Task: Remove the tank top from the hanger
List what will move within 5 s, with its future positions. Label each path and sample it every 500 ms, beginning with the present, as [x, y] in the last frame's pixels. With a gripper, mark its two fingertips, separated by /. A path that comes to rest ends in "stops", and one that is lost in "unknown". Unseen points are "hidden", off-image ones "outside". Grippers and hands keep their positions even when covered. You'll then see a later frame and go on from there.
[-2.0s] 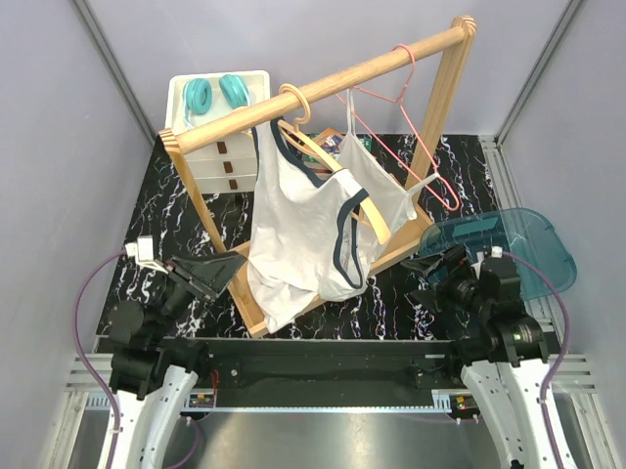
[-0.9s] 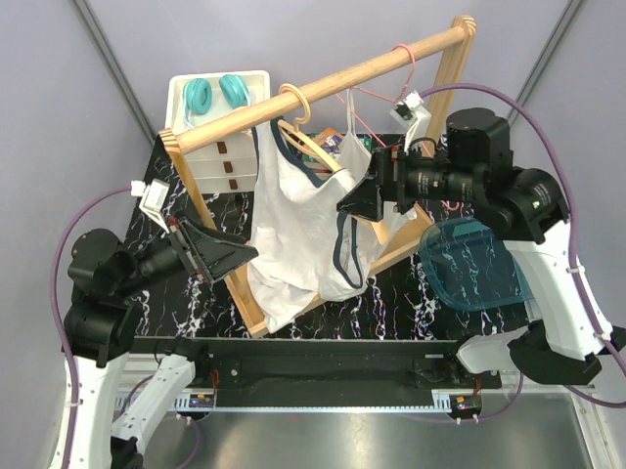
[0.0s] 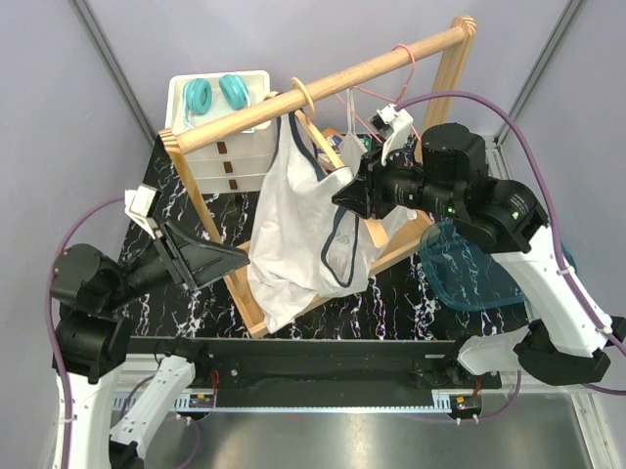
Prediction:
white tank top with navy trim: [304, 229] [310, 229] [319, 239] [304, 237] [308, 225] [322, 245] [319, 264] [319, 260] [320, 261] [321, 272] [320, 278]
wooden hanger: [331, 162] [342, 167] [350, 178] [325, 179] [340, 180] [353, 211] [343, 234] [336, 226] [336, 229] [346, 241] [349, 253]
robot's left gripper: [247, 250]/[249, 253] [252, 273]/[254, 271] [253, 280]/[255, 277] [247, 266]/[249, 261] [251, 241]/[256, 233] [247, 255]/[253, 251] [265, 236]/[266, 229] [300, 249]/[306, 247] [323, 235]/[336, 232] [325, 217]/[339, 215] [312, 208]/[335, 208]
robot's right gripper: [336, 197]/[341, 194] [344, 194]/[348, 190] [353, 204]/[357, 200] [331, 198]/[334, 195] [361, 207]/[363, 203] [374, 239]/[377, 235] [340, 257]/[344, 254] [339, 243]/[342, 240] [341, 247]/[344, 245] [351, 261]/[354, 258] [359, 274]/[361, 271]

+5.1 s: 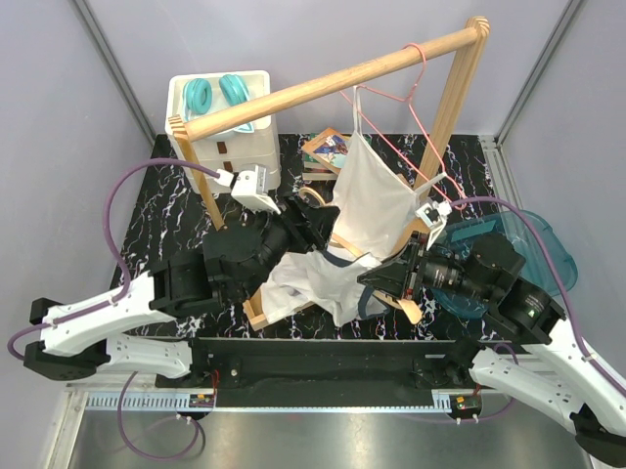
wooden hanger: [349, 255] [351, 258] [349, 259] [346, 260] [345, 264] [343, 263] [337, 259] [332, 253] stops
robot's left gripper: [313, 208]/[336, 208] [328, 208]/[335, 208] [331, 207]/[333, 207] [327, 206]/[329, 207] [327, 210]/[329, 211] [326, 211]/[328, 211] [320, 207]/[322, 208] [317, 204]/[319, 204] stops
robot's right gripper: [359, 276]/[361, 273] [361, 281]/[363, 277] [362, 283]/[366, 277] [363, 282]/[378, 271] [366, 271]/[373, 267] [369, 272]/[369, 272] [372, 274]/[372, 274] [401, 291]/[401, 291] [382, 279]/[396, 274] [381, 274]/[386, 272] [397, 281]/[397, 281]

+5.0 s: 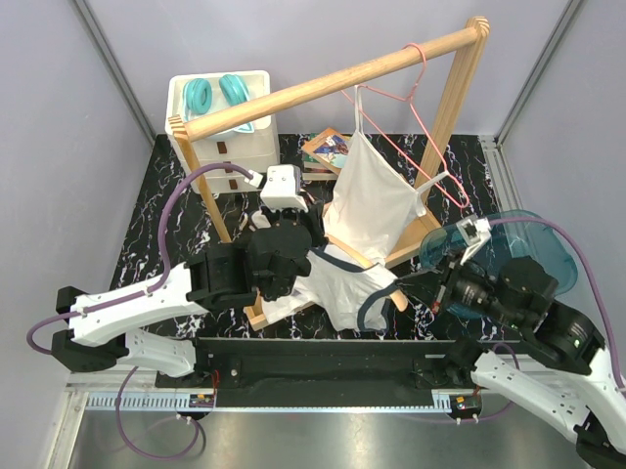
white tank top with navy trim: [328, 279] [338, 283] [336, 285] [328, 290] [325, 293] [325, 292] [327, 293] [327, 292] [330, 283] [346, 265] [396, 274]
wooden hanger: [331, 250] [328, 240] [340, 242] [344, 264] [335, 294] [327, 311] [293, 327] [287, 330] [293, 326] [300, 319] [311, 317]
robot's left gripper: [315, 202]/[318, 201] [307, 194]/[310, 194] [308, 191]/[311, 191] [325, 206]/[327, 206] [312, 233]/[314, 234] [317, 243]/[319, 243] [280, 249]/[281, 250] [272, 253]/[273, 254] [277, 251]/[279, 252] [276, 245]/[277, 246] [291, 245]/[292, 245]
robot's right gripper: [396, 280]/[396, 280] [431, 298]/[431, 298] [426, 303]/[426, 303] [392, 290]/[392, 290] [360, 278]/[373, 279] [342, 288]/[368, 285] [321, 280]/[349, 269] [310, 296]/[334, 279] [324, 275]/[324, 275] [367, 243]/[367, 243] [436, 257]/[436, 257]

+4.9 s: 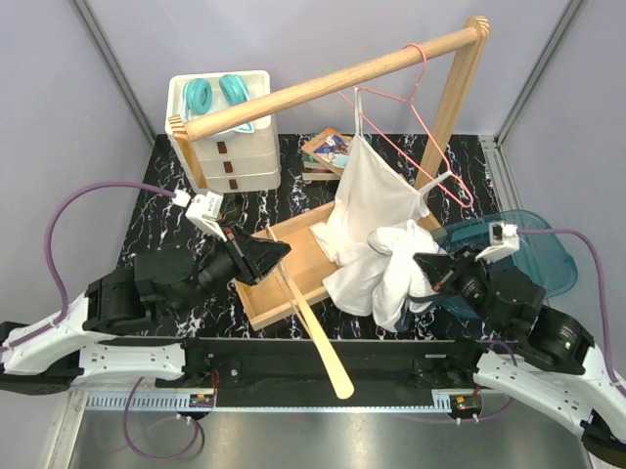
white tank top with navy trim: [385, 275] [434, 273] [445, 251] [471, 244] [521, 235] [499, 259] [486, 269] stops
wooden hanger: [309, 318] [316, 315] [314, 319] [317, 323] [315, 324] [319, 325] [325, 320] [328, 312] [328, 303] [329, 295] [337, 274]
robot's left gripper: [287, 245]/[289, 245] [295, 244]/[296, 244] [294, 246]/[295, 247] [299, 251]/[300, 251] [298, 252]/[300, 252] [300, 252]/[301, 252] [305, 250]/[307, 251] [315, 250]/[317, 250] [320, 240]/[322, 240] [319, 233]/[321, 233] [302, 234]/[326, 237]
robot's right gripper: [419, 255]/[419, 255] [469, 250]/[469, 250] [481, 225]/[481, 225] [527, 209]/[527, 209] [568, 183]/[569, 184] [508, 199]/[539, 230] [433, 256]/[464, 275] [388, 306]/[400, 301] [355, 322]/[372, 307] [342, 328]/[351, 320] [357, 313]/[361, 310]

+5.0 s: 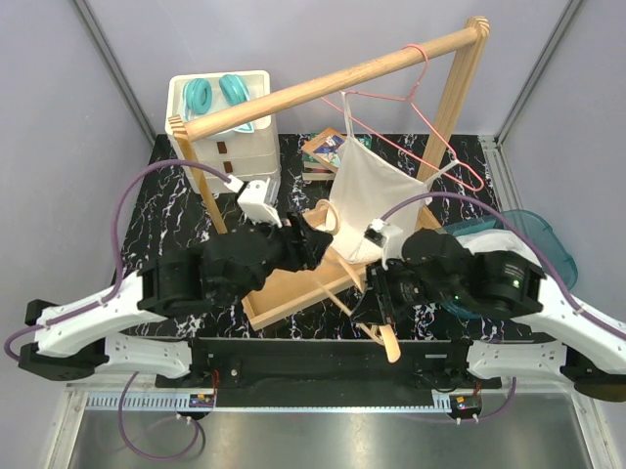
wooden hanger: [337, 279] [325, 206] [254, 164] [240, 174] [234, 185] [274, 171] [301, 164] [291, 160] [293, 167] [287, 177] [272, 183]
robot's left gripper: [307, 232]/[329, 235] [287, 260]/[303, 266] [294, 297]/[306, 302] [308, 324]/[325, 331] [304, 337]/[321, 345] [330, 329]/[348, 340] [362, 309]/[380, 324] [360, 311]/[374, 324] [367, 309]/[376, 320] [344, 321]/[351, 333] [321, 335]/[327, 354]
robot's right gripper: [353, 317]/[357, 314] [347, 267]/[351, 264] [285, 221]/[290, 216] [267, 230]/[271, 226] [254, 236]/[259, 232] [260, 245]/[292, 220] [360, 223]/[399, 204] [393, 219]/[437, 210] [439, 184]/[487, 187] [425, 153]/[470, 152] [403, 154]/[444, 147]

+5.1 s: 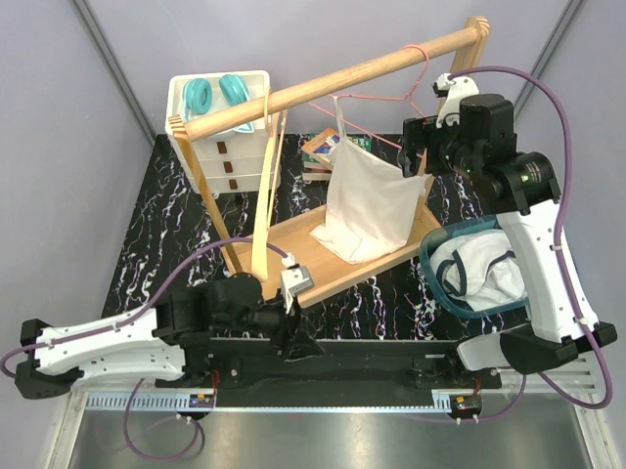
wooden hanger: [268, 184] [272, 177] [287, 175] [321, 166] [328, 157] [332, 159] [339, 161] [333, 162] [327, 164] [315, 150] [313, 151]
robot's left gripper: [316, 333]/[324, 351] [309, 314]/[323, 336] [323, 318]/[339, 339] [370, 316]/[386, 337] [402, 310]/[418, 333] [399, 304]/[415, 325] [398, 307]/[414, 328] [399, 333]/[412, 354] [395, 354]/[409, 377] [395, 387]/[407, 411] [411, 385]/[422, 410]
robot's right gripper: [401, 158]/[441, 150] [398, 162]/[438, 154] [395, 173]/[432, 168] [392, 193]/[421, 178] [367, 231]/[391, 219] [389, 233]/[407, 223] [398, 234]/[400, 233] [392, 236]/[393, 236] [391, 234]/[394, 234] [370, 203]/[390, 197] [351, 173]/[381, 163]

